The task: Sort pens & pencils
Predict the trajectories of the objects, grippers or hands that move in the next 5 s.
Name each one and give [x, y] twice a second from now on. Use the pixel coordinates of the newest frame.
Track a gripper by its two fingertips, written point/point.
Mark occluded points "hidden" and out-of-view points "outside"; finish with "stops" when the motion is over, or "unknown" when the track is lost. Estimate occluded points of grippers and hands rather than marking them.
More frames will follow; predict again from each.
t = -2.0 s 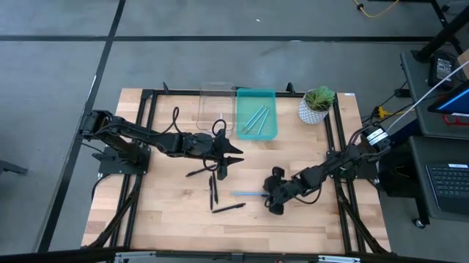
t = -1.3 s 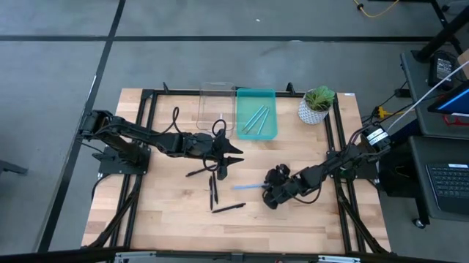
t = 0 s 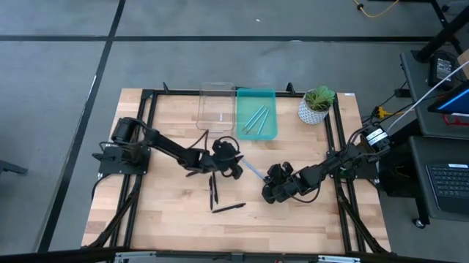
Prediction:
robot's right gripper: [265, 180]/[267, 178] [265, 179]/[267, 177] [263, 180]/[266, 176] [265, 171]/[268, 167] [265, 170]/[268, 165] [265, 172]/[268, 167] [272, 184]/[273, 179] [271, 181]/[274, 172] [268, 181]/[270, 173] [269, 179]/[269, 178] [270, 181]/[270, 180]

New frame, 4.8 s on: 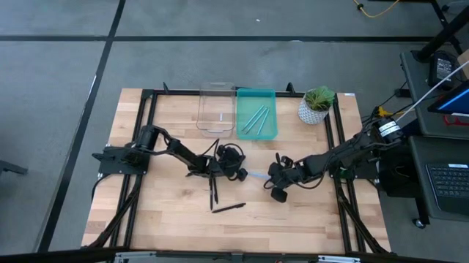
light blue pencil: [260, 175] [256, 160] [255, 132] [253, 110] [249, 117] stops
robot's left gripper: [245, 158]/[245, 159] [241, 145]/[243, 148] [236, 145]/[239, 148] [236, 140]/[238, 143] [236, 140]/[238, 143] [236, 141]/[238, 143] [238, 145]/[240, 148] [222, 153]/[224, 157] [210, 164]/[214, 170] [202, 167]/[205, 173] [197, 169]/[201, 175]
robot's right gripper: [270, 181]/[270, 180] [267, 170]/[267, 170] [268, 128]/[268, 128] [262, 123]/[265, 121] [254, 120]/[259, 116] [246, 115]/[250, 109] [243, 141]/[245, 133] [251, 170]/[251, 161] stops

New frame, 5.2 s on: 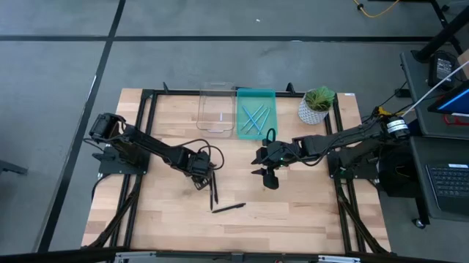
black pen: [202, 170] [203, 170] [204, 170] [213, 149] [211, 117] [214, 105] [218, 105] [219, 108] stops
robot's left gripper: [196, 170]/[200, 175] [199, 173]/[199, 174] [202, 173]/[202, 173] [210, 162]/[210, 162] [212, 117]/[213, 117] [214, 107]/[214, 107] [218, 108]/[219, 108] [218, 108]/[220, 108] [220, 105]/[224, 107] [222, 131]/[225, 135] [220, 161]/[224, 165]

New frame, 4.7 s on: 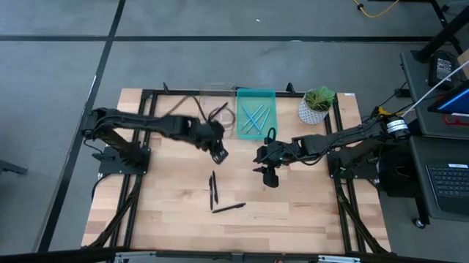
black pen: [211, 193] [211, 193] [211, 193] [211, 193] [210, 193] [207, 192] [206, 192] [205, 191] [203, 190] stops
robot's left gripper: [220, 145]/[223, 149] [219, 172]/[222, 175] [213, 185]/[218, 187] [210, 188]/[214, 190] [209, 190]/[214, 192] [207, 190]/[211, 192] [205, 189]/[209, 191] [204, 188]/[208, 190] stops

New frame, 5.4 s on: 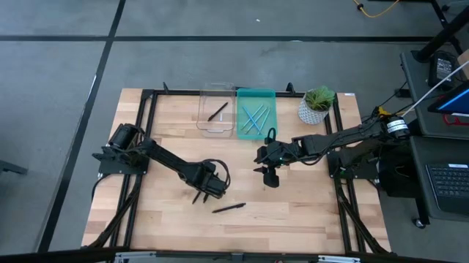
black pen: [218, 112] [218, 112] [218, 112] [218, 112] [218, 112] [218, 112] [218, 113] [219, 119] stops
black pen: [201, 189] [202, 190] [199, 186] [205, 170] [216, 134] [213, 107] stops
robot's left gripper: [203, 183]/[207, 186] [204, 184]/[206, 185] [203, 181]/[203, 182] [208, 170]/[209, 170] [222, 128]/[222, 128] [216, 102]/[217, 102] [218, 105]/[220, 105] [224, 107]/[228, 109] [228, 141]/[231, 144] [219, 170]/[223, 174] [215, 179]/[220, 183]

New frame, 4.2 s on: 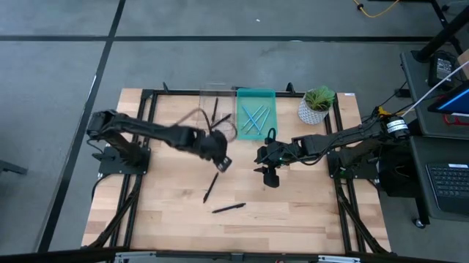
black pen: [211, 188] [211, 188] [211, 188] [211, 188] [211, 188] [210, 187] [209, 179] [209, 168] [212, 144] [214, 121] [218, 115]
robot's left gripper: [222, 152]/[226, 156] [217, 175]/[222, 179] [213, 179]/[218, 182] [211, 180]/[216, 183] [211, 182]/[215, 185] [212, 185]/[214, 186] [213, 185]/[213, 185] [214, 159]/[215, 159] [216, 105]/[216, 106] stops
robot's right gripper: [254, 171]/[255, 162] [254, 171]/[254, 162] [254, 171]/[254, 162] [253, 170]/[253, 162] [253, 170]/[253, 162] [253, 159]/[256, 151] [254, 163]/[256, 156] stops

